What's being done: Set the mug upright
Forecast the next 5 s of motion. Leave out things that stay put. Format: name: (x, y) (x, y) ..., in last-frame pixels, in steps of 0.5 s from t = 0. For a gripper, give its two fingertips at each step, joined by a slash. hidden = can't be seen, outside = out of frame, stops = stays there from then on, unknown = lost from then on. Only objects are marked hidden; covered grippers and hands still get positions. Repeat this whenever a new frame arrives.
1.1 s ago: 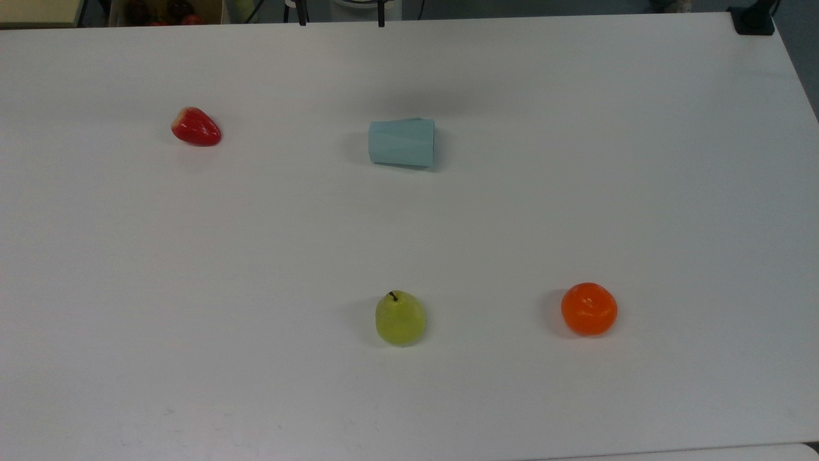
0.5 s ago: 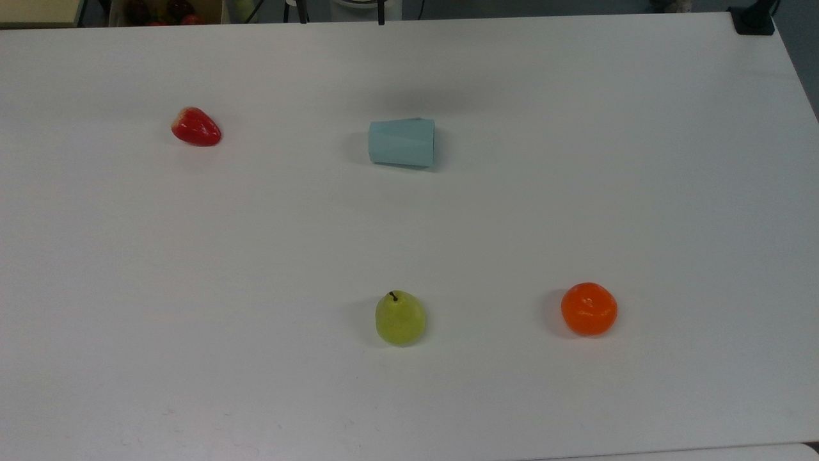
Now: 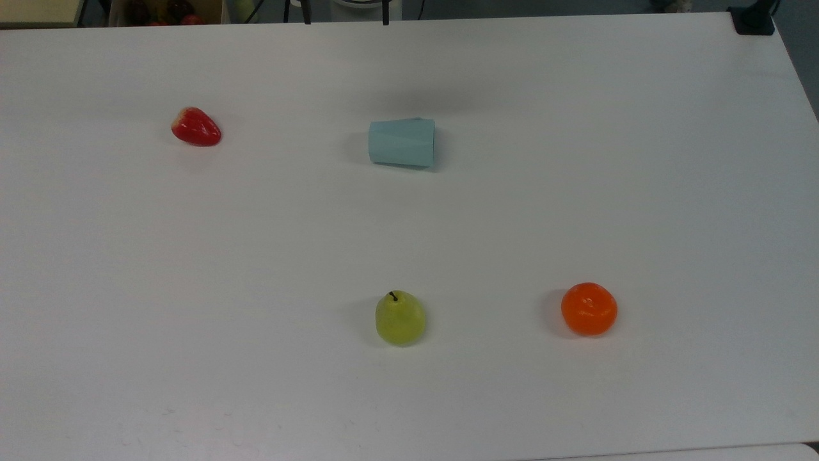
light blue faceted mug: (402, 142) (402, 142) (402, 142) (402, 142) (402, 142) (402, 142) (401, 142) (398, 139) (398, 138) (402, 128) (422, 123)
gripper: (310, 21)/(381, 20) (390, 15)/(459, 11) (442, 18)/(505, 24) (435, 47)/(483, 67) (426, 74)/(459, 97) (418, 101)/(445, 124) (403, 116)/(428, 138) (408, 128)/(413, 132) (406, 128)/(408, 130) (400, 109)/(401, 111) (412, 107)/(415, 108)

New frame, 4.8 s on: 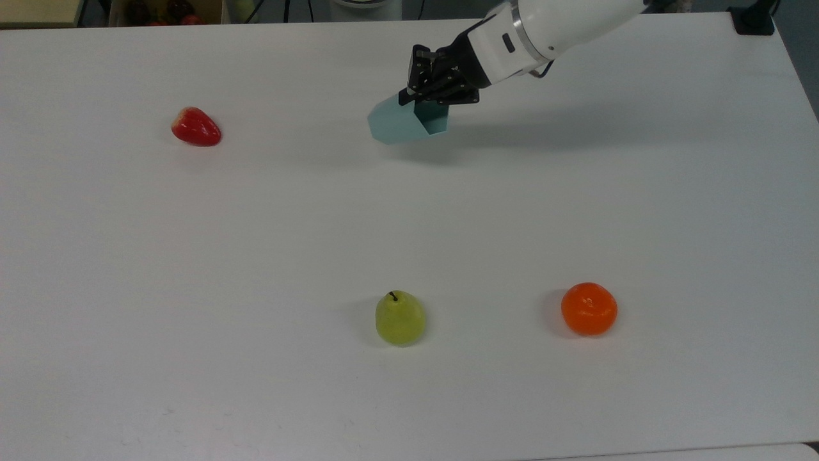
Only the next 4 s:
light blue faceted mug: (408, 118) (440, 129) (444, 129) (438, 168) (430, 171) stops
gripper: (403, 101)/(405, 102) (420, 119)/(423, 119) (414, 127)/(417, 127) (412, 169)/(414, 168) (407, 179)/(409, 178) (402, 188)/(415, 181) (367, 168)/(414, 145) (317, 67)/(385, 64) (290, 8)/(361, 10)

